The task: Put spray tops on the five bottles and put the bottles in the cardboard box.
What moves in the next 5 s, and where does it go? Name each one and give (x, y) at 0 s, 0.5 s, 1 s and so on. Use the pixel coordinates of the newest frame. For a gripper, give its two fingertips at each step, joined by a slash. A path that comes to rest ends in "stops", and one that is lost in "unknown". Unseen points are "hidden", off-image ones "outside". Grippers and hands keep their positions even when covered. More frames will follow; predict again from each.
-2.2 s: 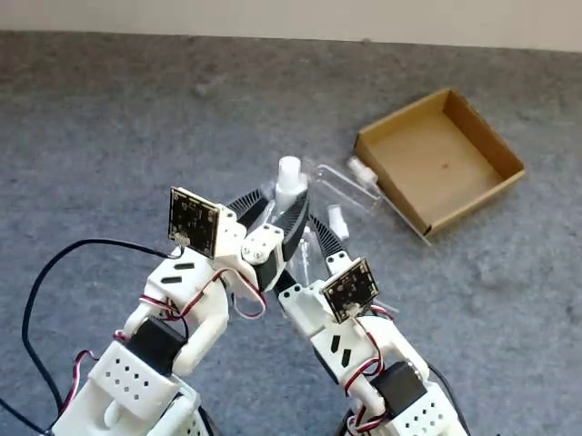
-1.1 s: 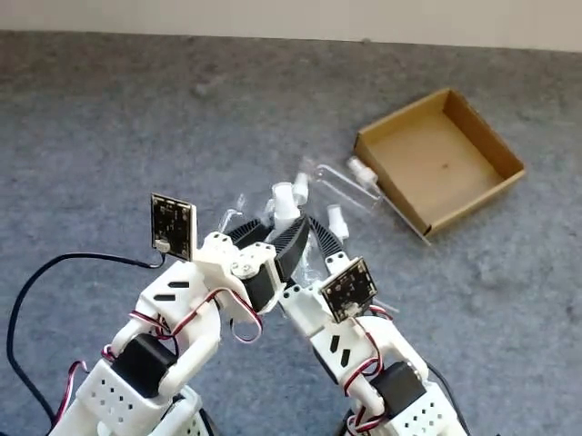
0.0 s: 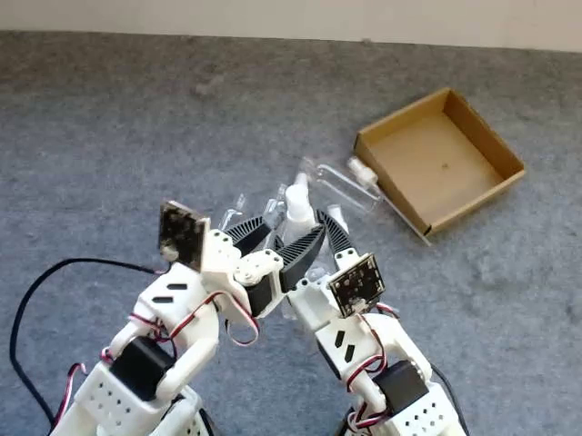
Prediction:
clear plastic bottle: (307, 251) (307, 251) (307, 251) (325, 240) (334, 223) (298, 201) (263, 223) (256, 228) (288, 206) (362, 181) (436, 154)
white spray top with tube: (302, 219) (302, 219) (302, 219) (322, 210) (333, 187) (294, 163) (253, 194) (246, 207) (281, 188) (363, 158) (444, 130)
left gripper: (275, 215)/(325, 225) (243, 238)/(279, 241) (211, 261)/(233, 257) (216, 272)/(235, 269) (232, 270)/(250, 267) (276, 280)/(291, 283) (256, 271)/(272, 272) (242, 260)/(260, 259) (239, 254)/(257, 250) stops
right gripper: (276, 236)/(317, 209) (276, 236)/(317, 209) (276, 235)/(317, 209) (295, 225)/(338, 202) (298, 202)/(350, 182) (266, 188)/(316, 166) (229, 211)/(269, 180) (221, 217)/(260, 184) (256, 198)/(296, 166) (336, 168)/(385, 152) (416, 133)/(461, 134)

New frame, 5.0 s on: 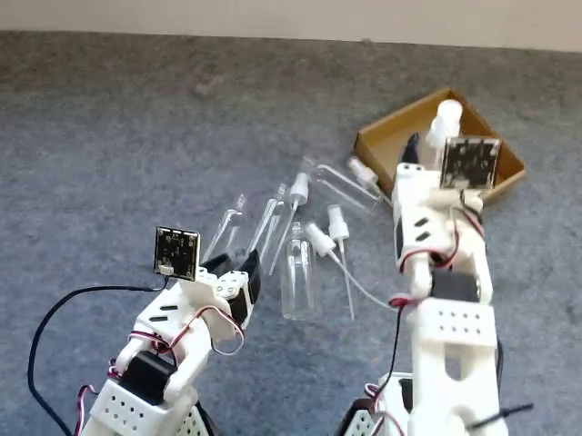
clear plastic bottle: (436, 154) (444, 130) (442, 106) (453, 106) (454, 106) (454, 110) hidden hidden (451, 123) hidden hidden
white spray top with tube: (444, 130) (451, 106) (452, 81) (467, 83) (468, 80) (471, 84) (470, 88) hidden (469, 90) hidden hidden
left gripper: (236, 253)/(256, 249) (236, 253)/(256, 249) (202, 243)/(221, 234) stops
right gripper: (416, 133)/(461, 134) (427, 114)/(469, 116) (425, 89)/(466, 98) (438, 90)/(475, 102) (441, 87)/(476, 100) (439, 91)/(479, 104) (435, 98)/(481, 110) (432, 102)/(480, 114) (446, 98)/(493, 110) (421, 141)/(473, 146) (409, 207)/(450, 207)

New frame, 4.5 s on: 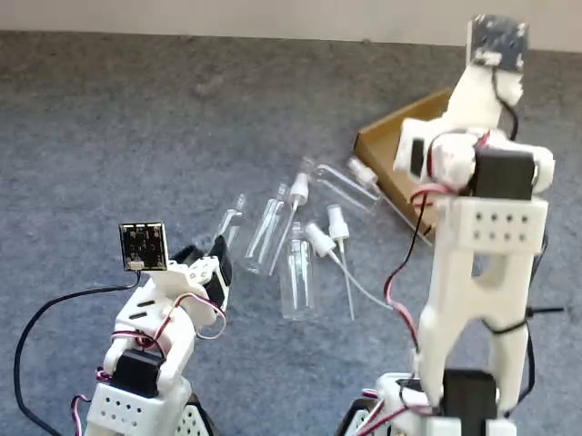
right gripper: (421, 141)/(473, 146) (409, 207)/(450, 207) (402, 239)/(430, 238) (401, 227)/(412, 231) (381, 252)/(391, 253) (376, 247)/(386, 248) (372, 243)/(381, 243) (367, 239)/(376, 238) (368, 239)/(377, 237) (368, 234)/(378, 232) (363, 211)/(378, 206)

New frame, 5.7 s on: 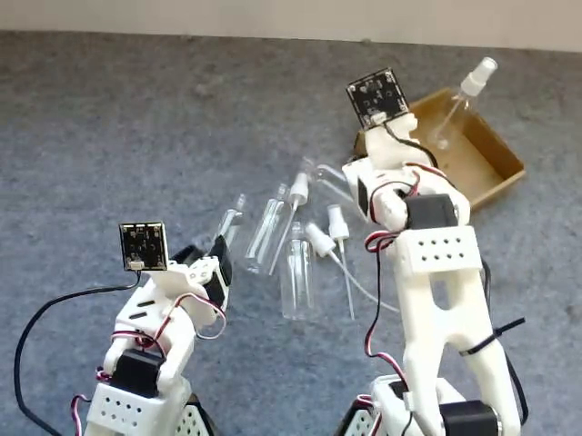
clear plastic bottle: (343, 186) (343, 186) (343, 186) hidden hidden hidden (347, 157) (359, 168) (380, 187) (395, 209) (393, 246)
right gripper: (355, 178)/(377, 170) (336, 185)/(365, 164) (324, 192)/(357, 162) (321, 199)/(354, 166) (319, 206)/(352, 170) (322, 193)/(352, 159) (327, 176)/(353, 145) (339, 181)/(372, 150) (356, 202)/(404, 169) (368, 224)/(428, 191) (363, 252)/(417, 223)

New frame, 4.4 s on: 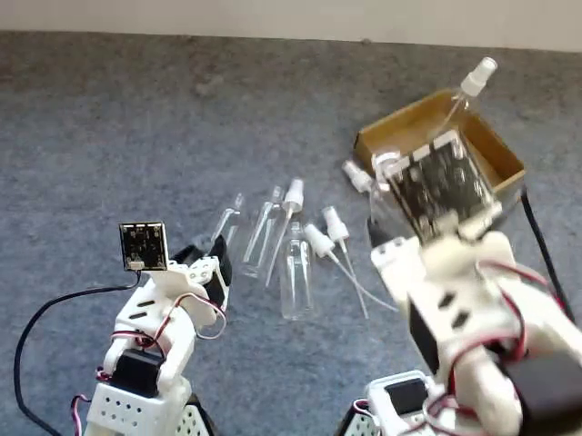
clear plastic bottle: (396, 202) (393, 238) (391, 275) (420, 262) (409, 263) (403, 271) (405, 271) (409, 272) stops
left gripper: (202, 243)/(221, 234) (201, 244)/(221, 236) (201, 245)/(220, 237) (201, 245)/(220, 237) (201, 245)/(220, 237) (201, 245)/(220, 237) (200, 250)/(219, 243) (194, 249)/(215, 244) (202, 233)/(226, 231) (255, 206)/(283, 207) (276, 188)/(312, 195)
right gripper: (369, 219)/(430, 184) (364, 247)/(419, 217) (358, 274)/(407, 249) (393, 250)/(448, 251) (382, 261)/(435, 264) (376, 272)/(427, 274) (378, 271)/(430, 275) (382, 272)/(433, 277) stops

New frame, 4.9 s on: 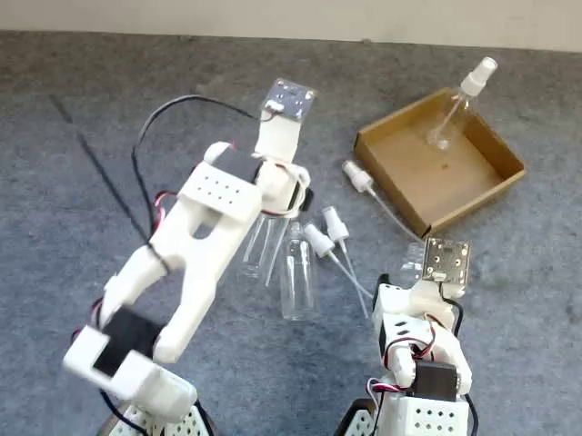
clear plastic bottle: (410, 272) (410, 272) (410, 272) (410, 272) (410, 272) (410, 272) (410, 272) (410, 272) (410, 272) (411, 269) (414, 260)
left gripper: (276, 186)/(311, 193) (277, 193)/(317, 199) (278, 198)/(319, 206) (279, 198)/(308, 205) (278, 198)/(307, 206) (277, 197)/(314, 211) (277, 197)/(318, 214) (278, 198)/(311, 211) (283, 197)/(311, 209) (288, 183)/(309, 195) (285, 155)/(307, 166)
right gripper: (384, 273)/(435, 279) (384, 273)/(435, 279) (384, 273)/(435, 279) (384, 273)/(435, 279) (384, 273)/(435, 279) (384, 273)/(435, 279) (384, 273)/(435, 279) (384, 273)/(435, 279) (384, 273)/(435, 279) (385, 269)/(436, 274) (389, 256)/(440, 262)

